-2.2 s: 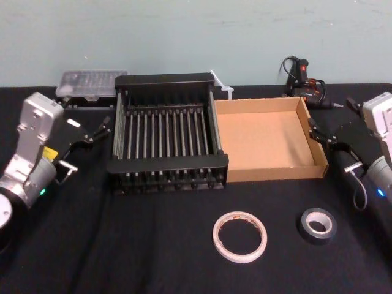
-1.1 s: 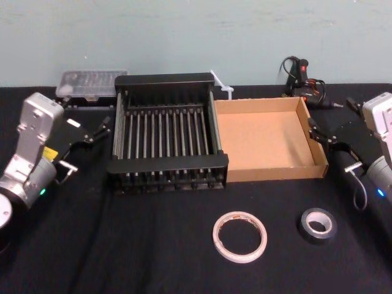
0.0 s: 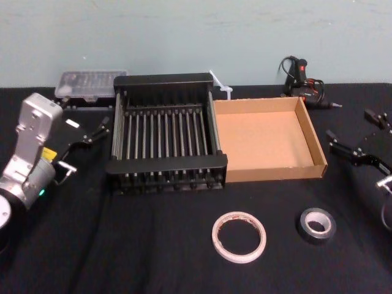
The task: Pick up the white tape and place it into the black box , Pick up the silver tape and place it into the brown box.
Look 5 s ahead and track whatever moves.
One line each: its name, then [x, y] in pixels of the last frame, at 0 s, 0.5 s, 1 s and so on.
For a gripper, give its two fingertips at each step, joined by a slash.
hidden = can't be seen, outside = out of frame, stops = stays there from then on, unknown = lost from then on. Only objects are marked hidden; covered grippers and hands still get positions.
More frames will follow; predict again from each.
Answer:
robot's right gripper: [331, 133]/[368, 115] [333, 170]/[366, 151] [327, 202]/[357, 181] [322, 214]/[351, 193] [319, 216]/[347, 196] [316, 218]/[344, 199] [315, 219]/[343, 201] [315, 219]/[343, 201] [317, 217]/[340, 202] [319, 216]/[339, 203] [320, 215]/[337, 204]

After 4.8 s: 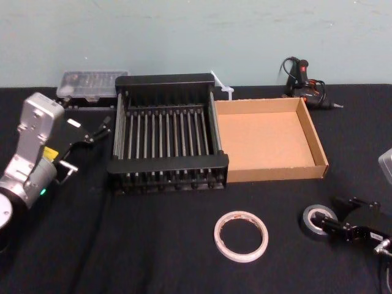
silver tape roll: [319, 222] [320, 222] [321, 221] [322, 217] [322, 194] [318, 170] [309, 147] [296, 137] [290, 137] [290, 149] [290, 149]
robot's right gripper: [319, 216]/[338, 204] [321, 215]/[337, 205] [327, 212]/[333, 209] [327, 212]/[332, 209] [329, 194]/[334, 191] [326, 159]/[332, 157] [316, 137]/[322, 135] [303, 127]/[308, 124] [301, 126]/[307, 124] [296, 128]/[311, 121] [289, 131]/[318, 119]

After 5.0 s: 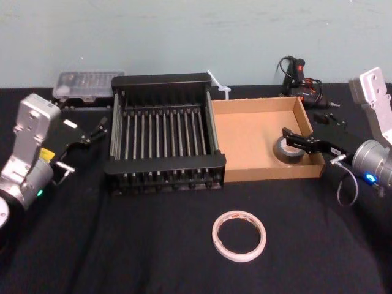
robot's right gripper: [289, 131]/[318, 119] [288, 131]/[317, 116] [280, 160]/[306, 139] [264, 201]/[286, 173] [255, 220]/[274, 191] [250, 225]/[268, 196] [246, 227]/[265, 199] [243, 229]/[261, 200] [239, 232]/[257, 203] stops

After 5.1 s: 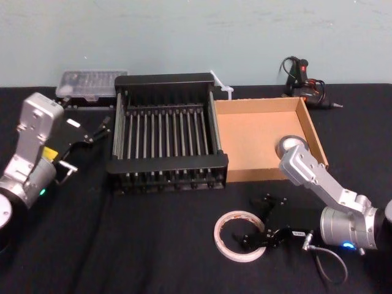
white tape roll: [239, 236] [239, 236] [239, 236] [240, 238] [240, 240] [246, 228] [261, 193] [264, 156] [246, 133] [228, 129] [209, 125]
robot's right gripper: [238, 233]/[255, 204] [238, 233]/[255, 204] [240, 229]/[252, 208] [245, 222]/[249, 214] [247, 220]/[249, 216] [251, 211]/[253, 208] [275, 172]/[277, 169] [282, 135]/[285, 132] [257, 116]/[260, 114] [226, 106]/[229, 103] [206, 104]/[209, 101]

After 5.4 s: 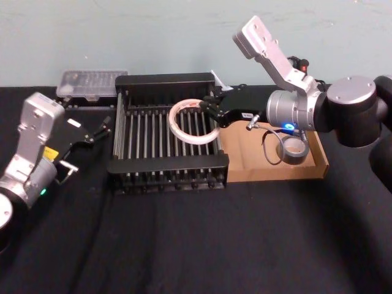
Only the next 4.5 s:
white tape roll: [195, 121] [192, 131] [190, 141] [187, 149] stops
robot's right gripper: [204, 104]/[207, 102] [200, 107]/[209, 99] [195, 113]/[214, 93] [205, 100]/[231, 78] [249, 95]/[281, 74] [275, 127]/[310, 110] [281, 131]/[316, 115] stops

